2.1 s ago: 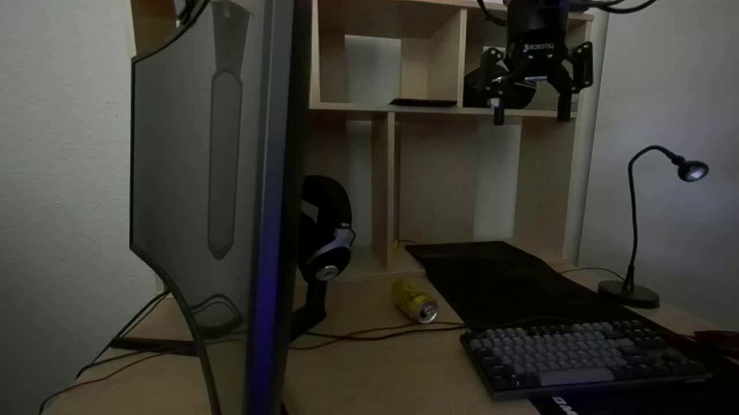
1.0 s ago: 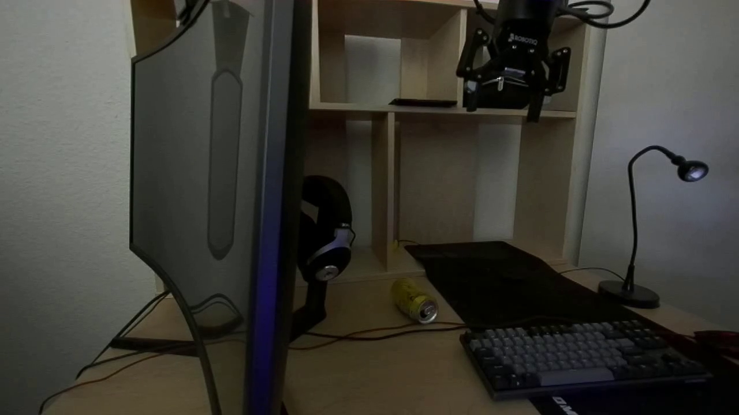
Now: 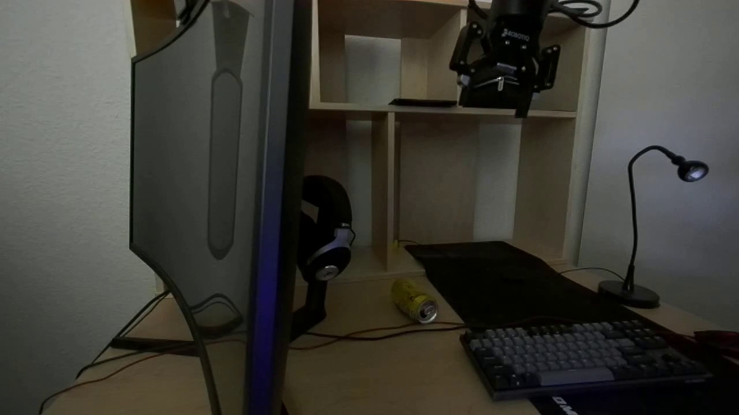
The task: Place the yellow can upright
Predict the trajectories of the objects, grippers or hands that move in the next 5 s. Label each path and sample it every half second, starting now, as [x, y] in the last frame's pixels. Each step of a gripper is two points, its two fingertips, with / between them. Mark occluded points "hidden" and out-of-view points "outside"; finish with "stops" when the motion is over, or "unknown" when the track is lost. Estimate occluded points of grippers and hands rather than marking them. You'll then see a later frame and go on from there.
gripper: [517, 116]/[466, 105] [497, 104]/[453, 94] [502, 109]/[454, 95] [502, 108]/[454, 93] [498, 158]/[452, 151] [497, 204]/[451, 200] [492, 195]/[447, 192] [492, 201]/[446, 196] [493, 201]/[447, 196] [481, 258]/[436, 258] [486, 274]/[440, 274]

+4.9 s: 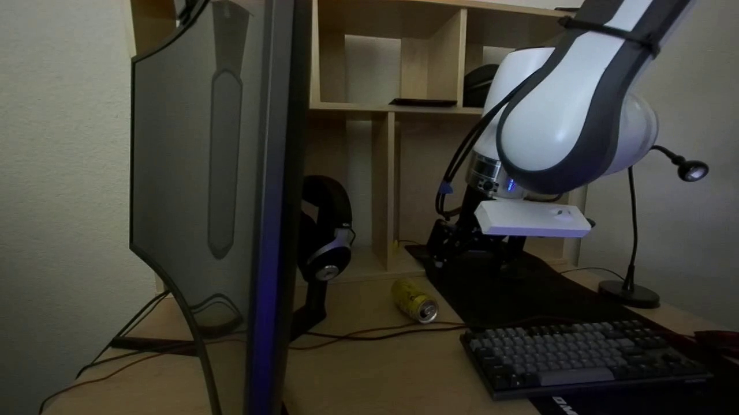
gripper: [486, 275]/[440, 276] [490, 260]/[445, 262] [489, 260]/[444, 262] [497, 268]/[452, 273] [481, 267]/[436, 269] [471, 281]/[425, 281] [473, 279]/[428, 282] [473, 283]/[428, 285] [473, 283]/[428, 285] [451, 238]/[410, 236] [440, 249]/[401, 246]

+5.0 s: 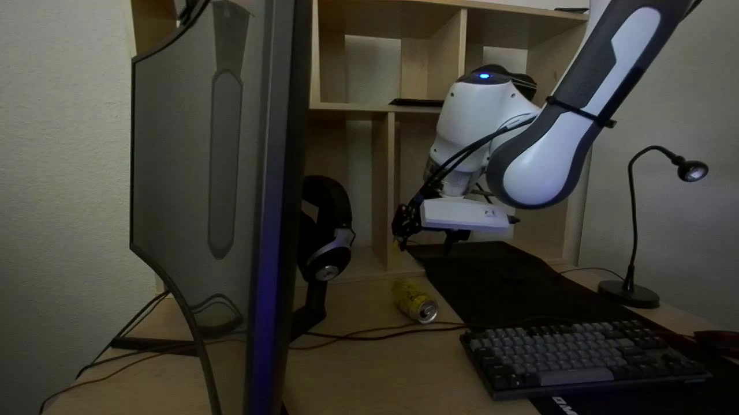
yellow can: [415, 301] [415, 301] [415, 301] [415, 301] [415, 301] [415, 301] [424, 299] [426, 299] [425, 299] [429, 304] [435, 311]
gripper: [440, 249]/[401, 246] [427, 270]/[391, 273] [428, 277]/[393, 283] [426, 278]/[391, 283] [421, 285]/[384, 287] [423, 286]/[386, 289] [442, 292]/[407, 298] [441, 293]/[406, 299] [430, 292]/[408, 295] [427, 291]/[415, 293] [442, 304]/[420, 307]

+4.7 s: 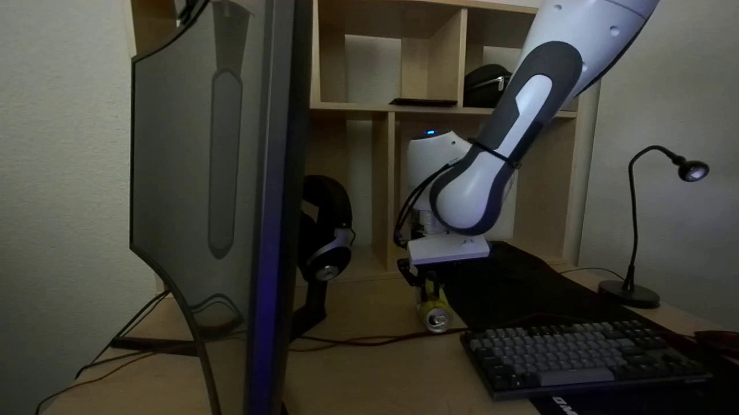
yellow can: [433, 309] [437, 313] [433, 309] [433, 310] [433, 311] [433, 311] [427, 313] [407, 317] [427, 310] [445, 304] [425, 300]
gripper: [433, 295]/[422, 297] [447, 308]/[422, 310] [454, 297]/[415, 300] [450, 298]/[411, 300] [451, 306]/[411, 307] [449, 308]/[410, 310] [444, 311]/[414, 312] [419, 321]/[389, 316] [408, 337]/[378, 321] [457, 326]/[431, 306] [436, 321]/[411, 299]

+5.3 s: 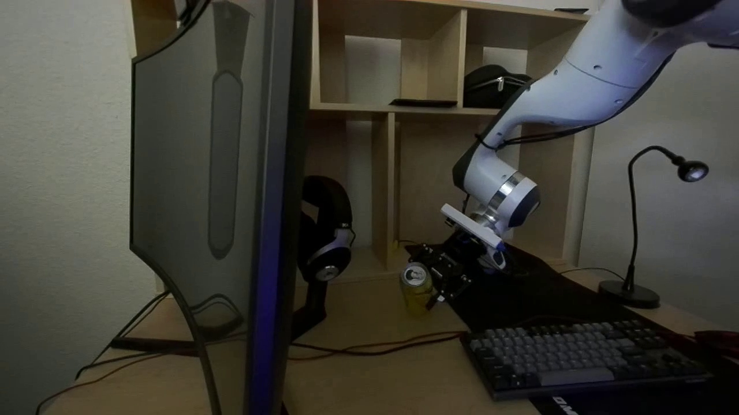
yellow can: [417, 289] [412, 288] [395, 264] [388, 254] [385, 249] [384, 248] [383, 247] [384, 207] [385, 224] [386, 253] [388, 268]
gripper: [428, 309]/[406, 289] [422, 309]/[401, 289] [399, 281]/[386, 265] [392, 273]/[382, 258] [384, 262]/[378, 249] [383, 261]/[377, 250] [382, 259]/[376, 250] [383, 212]/[376, 201] [384, 235]/[377, 224] [384, 271]/[379, 258] [385, 279]/[381, 265]

